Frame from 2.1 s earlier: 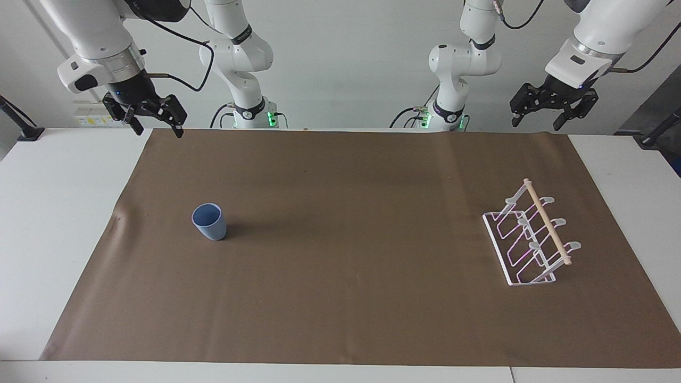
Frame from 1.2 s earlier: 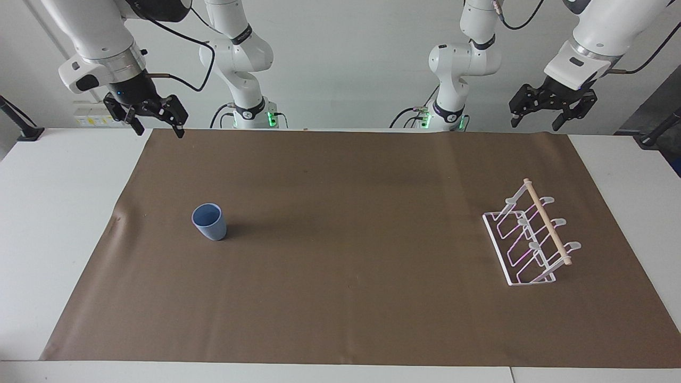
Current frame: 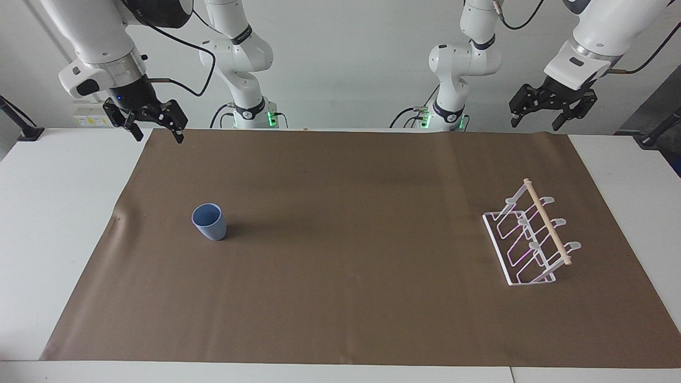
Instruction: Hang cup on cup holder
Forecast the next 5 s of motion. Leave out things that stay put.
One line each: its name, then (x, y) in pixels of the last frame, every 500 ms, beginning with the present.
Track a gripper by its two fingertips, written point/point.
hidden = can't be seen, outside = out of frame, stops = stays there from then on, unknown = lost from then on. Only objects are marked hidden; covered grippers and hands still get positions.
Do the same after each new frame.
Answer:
blue cup: (210, 221) (210, 221) (210, 221) (210, 221) (210, 221) (210, 221) (209, 222) (209, 223) (221, 222) (247, 211) (273, 193)
robot's right gripper: (143, 138)/(180, 139) (149, 176)/(185, 177) (165, 209)/(198, 209) (173, 218)/(205, 218) (176, 220)/(207, 220) (179, 221)/(207, 221) (193, 223)/(196, 223) (191, 223)/(193, 223) (206, 223)/(208, 223) (232, 215)/(234, 214) (266, 192)/(267, 191)

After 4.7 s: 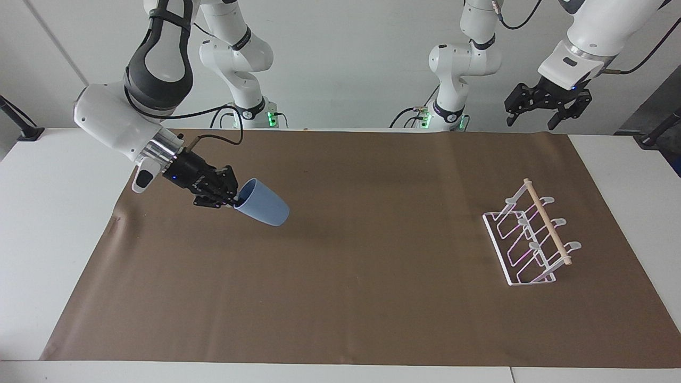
blue cup: (262, 202) (278, 189) (304, 153) (336, 135) (366, 136) (376, 136) (379, 136) stops
robot's left gripper: (512, 123)/(550, 126) (509, 118)/(548, 121) (502, 117)/(538, 117) (478, 122)/(505, 119) (439, 123)/(455, 114) (422, 138)/(427, 119) (413, 150)/(408, 121) (402, 160)/(396, 126) (396, 158)/(392, 124) (390, 156)/(387, 124) (390, 155)/(387, 128)
robot's right gripper: (246, 208)/(247, 207) (273, 183)/(274, 181) (301, 154)/(301, 153) (323, 141)/(323, 140) (360, 146)/(360, 145) (364, 148)/(364, 146) stops

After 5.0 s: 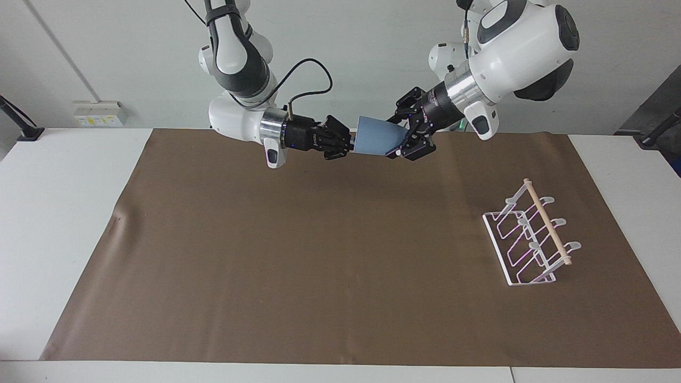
blue cup: (381, 137) (381, 137) (379, 133) (379, 132) (379, 132) (382, 135) (395, 147) (416, 160) (461, 180) (509, 207) (534, 222)
robot's left gripper: (390, 155)/(387, 128) (390, 155)/(387, 128) (388, 150)/(385, 123) (388, 149)/(385, 122) (388, 149)/(386, 123) (391, 151)/(388, 125) (405, 160)/(401, 135) (428, 175)/(424, 151) (473, 188)/(472, 166) (534, 217)/(529, 197) (553, 233)/(553, 213)
robot's right gripper: (367, 148)/(368, 146) (367, 147)/(368, 146) (366, 150)/(367, 145) (364, 154)/(366, 140) (358, 158)/(362, 134) (343, 166)/(351, 143) (294, 170)/(309, 150) (247, 177)/(274, 164) (203, 179)/(238, 174) (166, 153)/(203, 155) (131, 126)/(167, 132)

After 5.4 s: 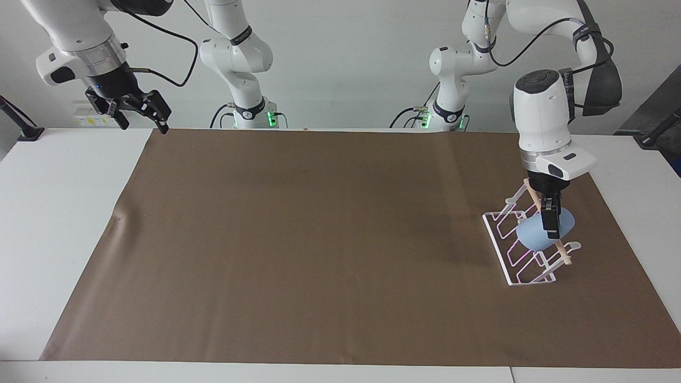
blue cup: (545, 229) (547, 232) (547, 236) (546, 239) (540, 241) (537, 242) (529, 248) (521, 256) stops
robot's left gripper: (557, 237)/(558, 217) (557, 244)/(559, 224) (558, 247)/(561, 227) (553, 250)/(558, 230) (549, 251)/(554, 231) (546, 251)/(551, 231) (545, 251)/(550, 232) (545, 252)/(551, 229) (545, 252)/(551, 227) (548, 246)/(556, 221) (547, 225)/(552, 199)
robot's right gripper: (128, 127)/(164, 131) (141, 125)/(178, 130) (137, 131)/(174, 136) (150, 137)/(187, 141) stops

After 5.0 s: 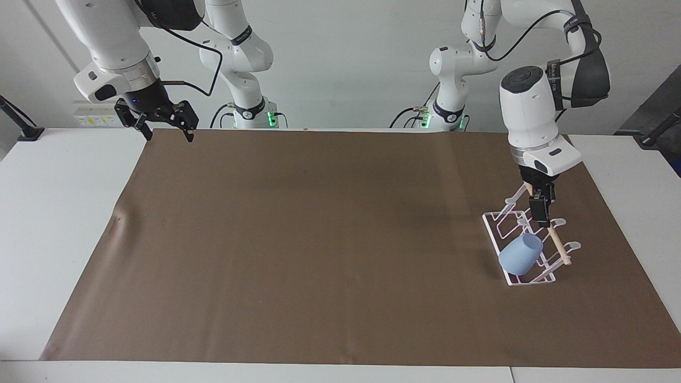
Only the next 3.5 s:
robot's left gripper: (547, 224)/(552, 198) (530, 192)/(552, 172) (511, 164)/(544, 154) (514, 151)/(550, 146) (518, 138)/(556, 139) (513, 133)/(552, 136) stops

